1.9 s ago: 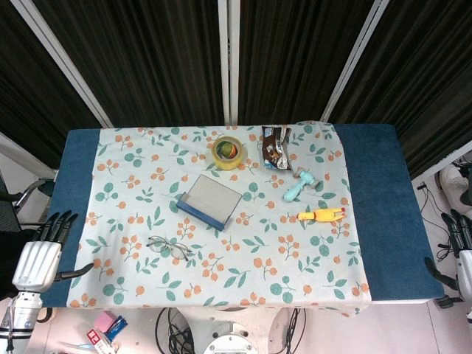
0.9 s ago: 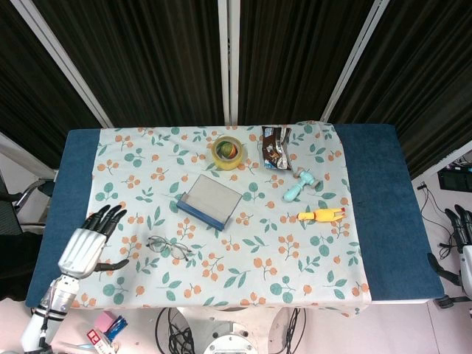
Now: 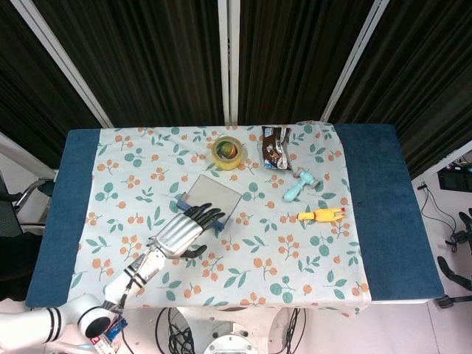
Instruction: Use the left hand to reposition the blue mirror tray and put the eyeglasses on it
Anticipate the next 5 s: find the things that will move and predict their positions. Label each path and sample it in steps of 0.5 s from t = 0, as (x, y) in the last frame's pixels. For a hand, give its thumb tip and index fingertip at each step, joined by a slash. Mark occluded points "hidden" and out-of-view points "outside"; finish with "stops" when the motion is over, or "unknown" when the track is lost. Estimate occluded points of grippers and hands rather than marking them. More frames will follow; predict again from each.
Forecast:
blue folding tray case with grey lining: (209, 202) (209, 202) (209, 202) (198, 193) (187, 182) (185, 180) (184, 184) (177, 193) (166, 201) stops
left robot hand: (206, 246)/(224, 214) (222, 244)/(242, 218) (223, 243)/(243, 220) (200, 237)/(220, 214) (172, 223)/(189, 198) (176, 217)/(193, 193) (171, 218)/(188, 195) (154, 218)/(171, 196) (139, 217)/(155, 193) (148, 209)/(162, 181) (151, 192)/(157, 165)
right robot hand: (440, 257)/(459, 212) (440, 256)/(461, 212) (440, 255)/(460, 211) (438, 255)/(458, 210) (435, 254)/(454, 210) (431, 256)/(450, 211) (432, 255)/(450, 211) (431, 254)/(449, 210) (431, 255)/(449, 210) (428, 255)/(445, 211) (437, 255)/(457, 211)

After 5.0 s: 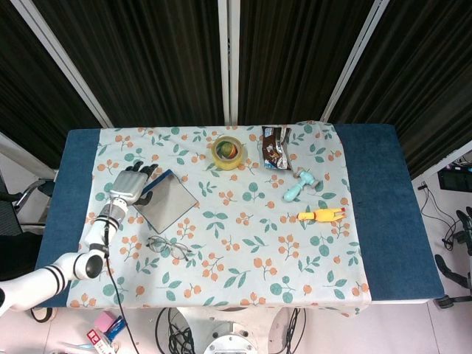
wire-framed eyeglasses: (169, 248) (169, 248) (169, 248) (169, 248) (169, 248) (169, 248) (167, 248) (167, 248) (172, 230) (170, 208) (169, 202)
left robot hand: (151, 192)/(157, 165) (162, 197)/(170, 173) (168, 199)/(179, 172) (154, 235)/(166, 211) (160, 256)/(172, 234) (165, 255)/(173, 238) (167, 250)/(171, 238) (167, 248)/(171, 237) (171, 227)/(173, 220) (170, 205)/(170, 195) (167, 201)/(165, 189)
right robot hand: (437, 255)/(457, 211) (434, 254)/(454, 210) (434, 254)/(454, 210) (431, 251)/(451, 207) (440, 250)/(462, 206) (440, 250)/(460, 206) (438, 251)/(458, 207) (438, 252)/(458, 208) (436, 251)/(456, 207) (443, 251)/(466, 206) (443, 251)/(465, 206)

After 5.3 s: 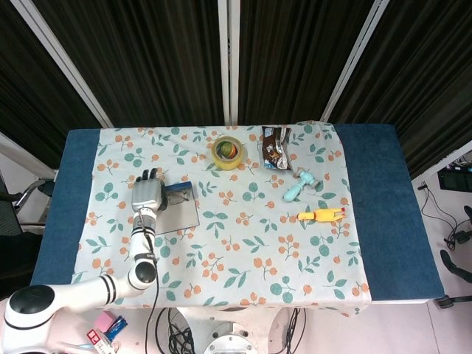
blue folding tray case with grey lining: (170, 209) (170, 209) (170, 209) (170, 209) (170, 209) (170, 207) (169, 201) (167, 190) (167, 182) (169, 184) (163, 205)
wire-framed eyeglasses: (167, 198) (168, 198) (169, 197) (170, 199) (170, 199) (170, 198) (170, 192) (169, 181) (169, 178) (170, 182) hidden
left robot hand: (166, 198)/(162, 186) (166, 197)/(164, 185) (165, 195)/(165, 182) (167, 209)/(169, 186) (172, 238)/(175, 198) (174, 236)/(177, 199) (170, 224)/(174, 192) (163, 212)/(165, 195) (164, 197)/(164, 185) (165, 195)/(164, 181) (156, 211)/(154, 196)

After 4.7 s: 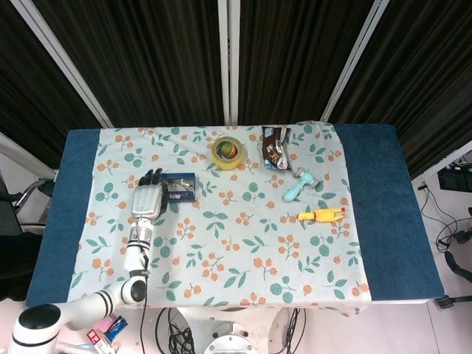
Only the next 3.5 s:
blue folding tray case with grey lining: (170, 187) (159, 217) (154, 232) (157, 229) (160, 228) (165, 225) (168, 223) (168, 223)
left robot hand: (166, 198)/(164, 181) (150, 220)/(147, 205) (141, 232)/(141, 217) (146, 229)/(150, 212) (151, 226)/(156, 208) (157, 223)/(162, 205) (167, 213)/(174, 186) (161, 210)/(166, 177)
right robot hand: (447, 251)/(469, 208) (441, 253)/(461, 209) (437, 254)/(456, 210) (438, 254)/(457, 210) (441, 254)/(460, 210) (443, 253)/(463, 210) (445, 251)/(466, 208) (446, 250)/(467, 206)

